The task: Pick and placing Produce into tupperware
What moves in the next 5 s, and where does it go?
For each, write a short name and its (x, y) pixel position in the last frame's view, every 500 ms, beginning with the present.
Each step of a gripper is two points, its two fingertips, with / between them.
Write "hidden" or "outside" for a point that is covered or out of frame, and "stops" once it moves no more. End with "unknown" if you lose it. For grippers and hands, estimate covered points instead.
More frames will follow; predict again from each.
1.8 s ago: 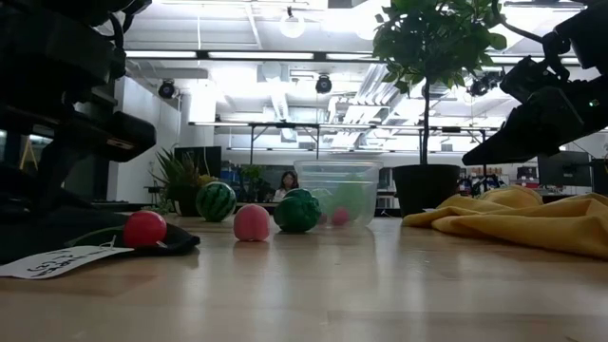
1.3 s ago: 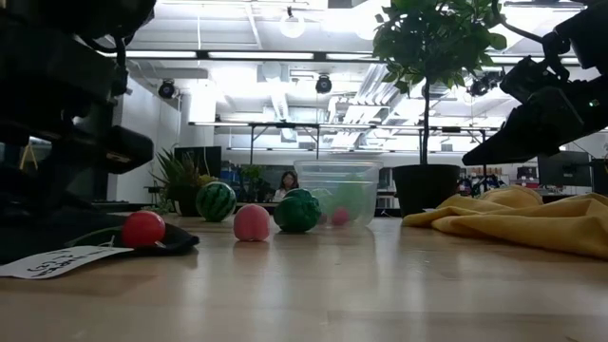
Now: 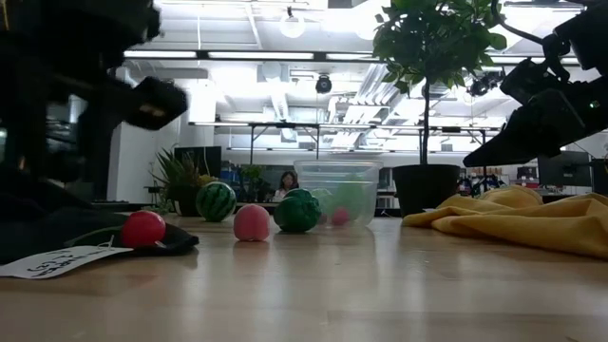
robot's left gripper: (88, 181)/(50, 177) (224, 110)/(212, 101) (289, 73)/(290, 64) (303, 77)/(308, 69) (314, 83)/(319, 76) (315, 99)/(319, 93) (316, 96)/(319, 88) (319, 89)/(320, 81) (311, 93)/(312, 86) (321, 119)/(322, 113) (326, 144)/(327, 140)

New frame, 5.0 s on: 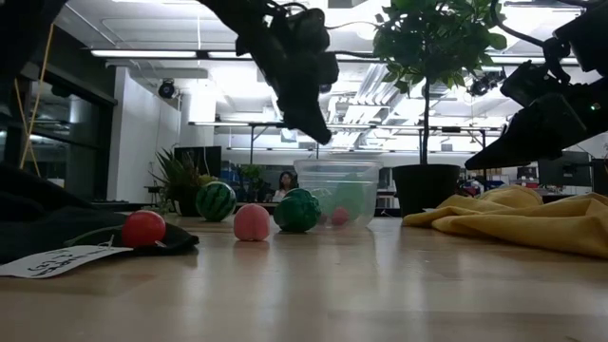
robot's left gripper: (326, 144)/(327, 140) (325, 165)/(326, 161) (326, 165)/(327, 161) (326, 165)/(326, 160) (317, 162)/(317, 158) (311, 138)/(311, 134) (305, 83)/(304, 76) (276, 72)/(275, 63) (251, 77)/(249, 68) (246, 89)/(247, 84) (241, 93)/(246, 92)

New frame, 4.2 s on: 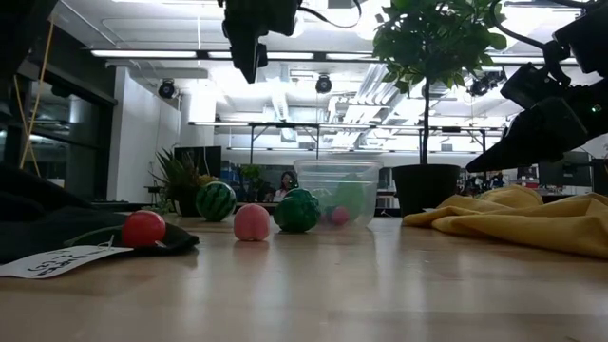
robot's left gripper: (249, 83)/(248, 76) (245, 91)/(246, 87) (241, 94)/(247, 91) (223, 113)/(231, 111) (207, 128)/(215, 127) (210, 132)/(228, 129) (206, 133)/(235, 129) (195, 141)/(225, 139) (204, 165)/(234, 161) (198, 176)/(226, 174) (205, 183)/(233, 181)

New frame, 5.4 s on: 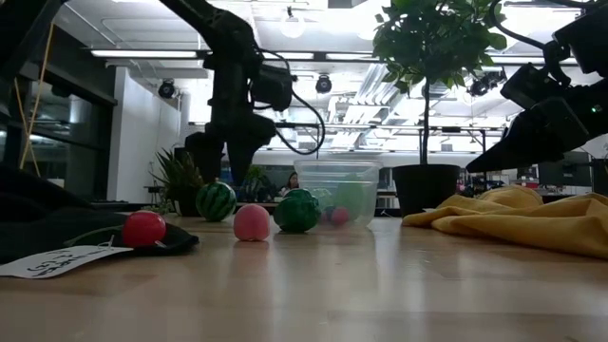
robot's left gripper: (210, 190)/(237, 187) (203, 200)/(230, 198) (207, 204)/(234, 200) (211, 204)/(239, 200) (210, 208)/(238, 205) (213, 209)/(241, 207) (210, 209)/(237, 207) stops

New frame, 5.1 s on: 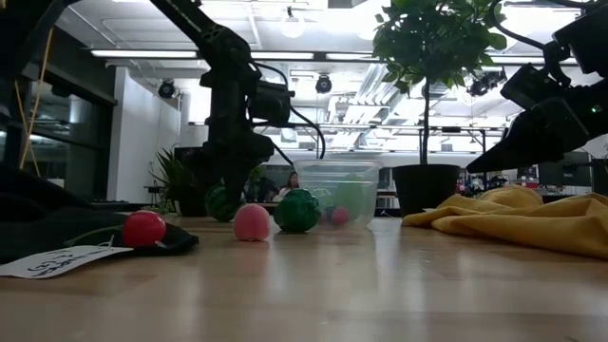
striped toy watermelon: (224, 202) (224, 202) (224, 202) (224, 202) (224, 202) (224, 202) (222, 195) (223, 181) (232, 156) (246, 133) (259, 115)
robot's left gripper: (213, 209)/(233, 207) (213, 209)/(233, 207) (214, 209)/(233, 207) (214, 209)/(234, 207) (215, 209)/(234, 207) (214, 209)/(233, 207) (209, 203)/(228, 201) (216, 188)/(235, 183) (222, 167)/(241, 160) (236, 140)/(254, 128) (250, 117)/(264, 103)

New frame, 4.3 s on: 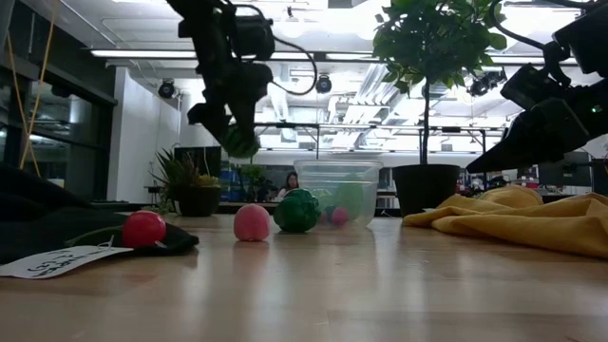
striped toy watermelon: (240, 141) (254, 122) (267, 104) (281, 90) (298, 94) (314, 98) (326, 113) (329, 142) (334, 148) (338, 155) (338, 155)
robot's left gripper: (231, 152)/(250, 141) (241, 125)/(258, 111) (257, 114)/(267, 101) (277, 101)/(282, 90) (289, 100)/(293, 90) (312, 106)/(316, 95) (326, 125)/(328, 115) (328, 151)/(331, 144) (334, 156)/(336, 151) (339, 164)/(340, 160) (339, 164)/(340, 160)

